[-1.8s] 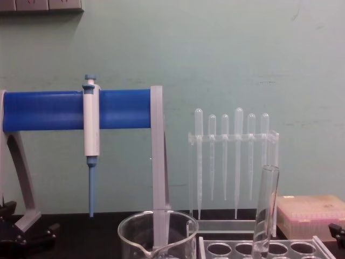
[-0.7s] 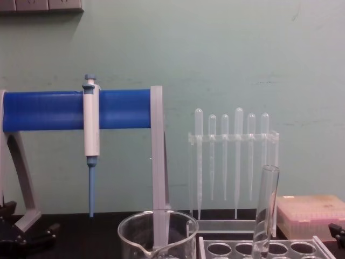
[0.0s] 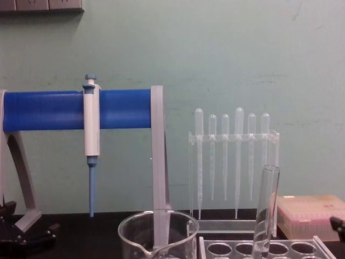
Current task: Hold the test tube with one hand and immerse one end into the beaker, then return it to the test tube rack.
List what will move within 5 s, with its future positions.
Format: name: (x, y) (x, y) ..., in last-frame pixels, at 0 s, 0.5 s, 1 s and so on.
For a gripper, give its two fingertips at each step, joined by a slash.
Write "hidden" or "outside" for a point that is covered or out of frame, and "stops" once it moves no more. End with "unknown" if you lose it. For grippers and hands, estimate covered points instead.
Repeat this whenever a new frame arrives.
glass test tube with liquid: (261, 241) (261, 241) (261, 241) (261, 241) (261, 241) (261, 241) (261, 241) (261, 241) (260, 239) (260, 226) (261, 213)
robot's right gripper: (335, 226)/outside outside outside (305, 225)/(326, 199) (259, 215)/(288, 194) (237, 215)/(269, 197) (236, 215)/(266, 198) (243, 210)/(260, 200) (250, 207)/(257, 203) (249, 202)/(257, 198) (252, 179)/(259, 174)

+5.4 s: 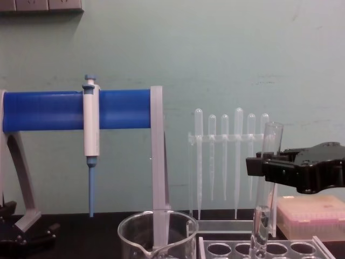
glass test tube with liquid: (263, 200) (265, 192) (264, 185) (262, 164) (264, 149) (266, 139) stops
robot's right gripper: (253, 167)/(260, 162) (254, 159)/(261, 155) (253, 154)/(260, 149) (251, 134)/(258, 129) (253, 113)/(260, 110) (254, 108)/(262, 105) stops

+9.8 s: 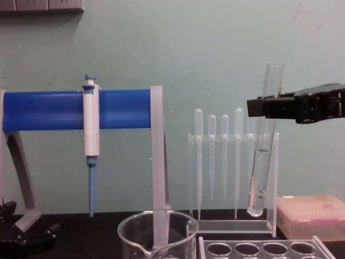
glass test tube with liquid: (265, 140) (265, 140) (265, 140) (265, 140) (265, 140) (261, 134) (236, 128) (199, 126) (170, 140) (164, 179) (164, 212)
robot's right gripper: (254, 110)/(261, 106) (254, 110)/(261, 106) (254, 110)/(261, 106) (254, 110)/(261, 106) (254, 110)/(261, 106) (253, 107)/(260, 104) (231, 90)/(239, 87) (182, 78)/(191, 76) (156, 105)/(166, 102) (148, 150)/(157, 145) (149, 181)/(158, 176)

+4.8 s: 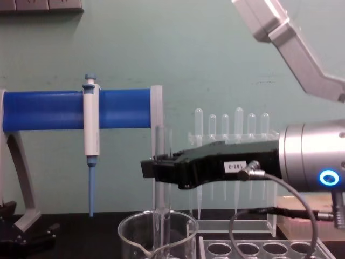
glass test tube with liquid: (163, 203) (165, 224) (166, 241) stops
robot's right gripper: (149, 171)/(158, 166) (149, 197)/(158, 191) (152, 207)/(161, 201) stops

